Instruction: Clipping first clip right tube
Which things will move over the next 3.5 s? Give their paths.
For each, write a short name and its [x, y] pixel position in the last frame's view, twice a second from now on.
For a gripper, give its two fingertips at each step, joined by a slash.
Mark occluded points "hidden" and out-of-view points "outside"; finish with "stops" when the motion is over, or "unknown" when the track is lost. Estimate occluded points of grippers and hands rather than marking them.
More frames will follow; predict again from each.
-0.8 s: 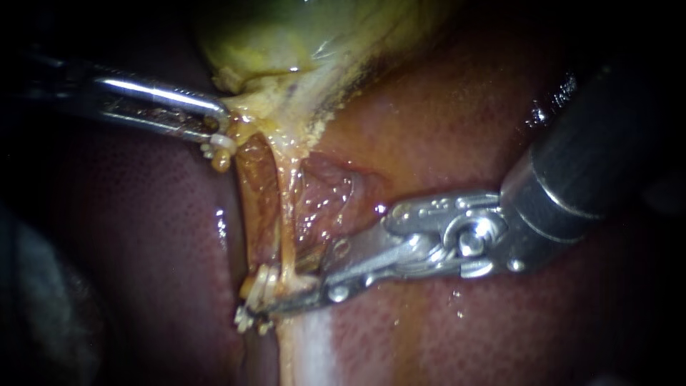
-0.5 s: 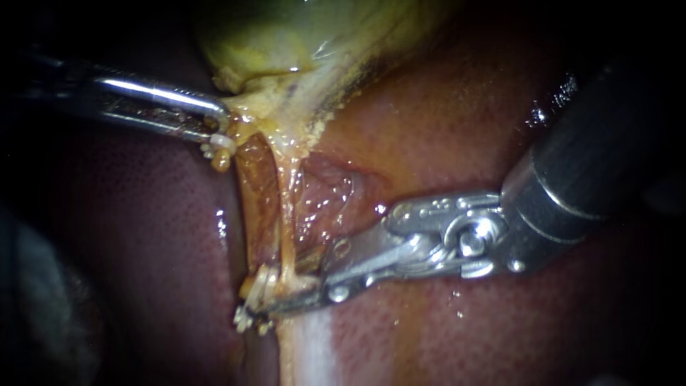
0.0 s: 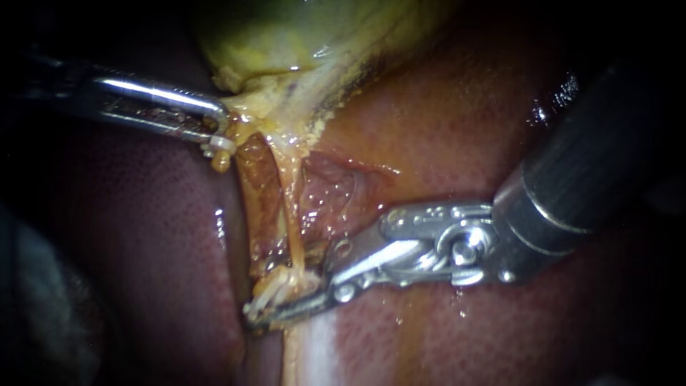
white surgical clip: [287, 288] [298, 275] [291, 271] [274, 267] [273, 279] [275, 293] [269, 292] [266, 292]
thin tissue tube: [296, 259] [302, 258] [295, 257] [283, 257] [280, 261] stops
right gripper: [253, 326]/[260, 267] [258, 317]/[269, 254] [250, 311]/[257, 251] [231, 302]/[237, 247] [229, 315]/[233, 257] [232, 328]/[232, 277] [227, 315]/[226, 287] [224, 308]/[222, 294]

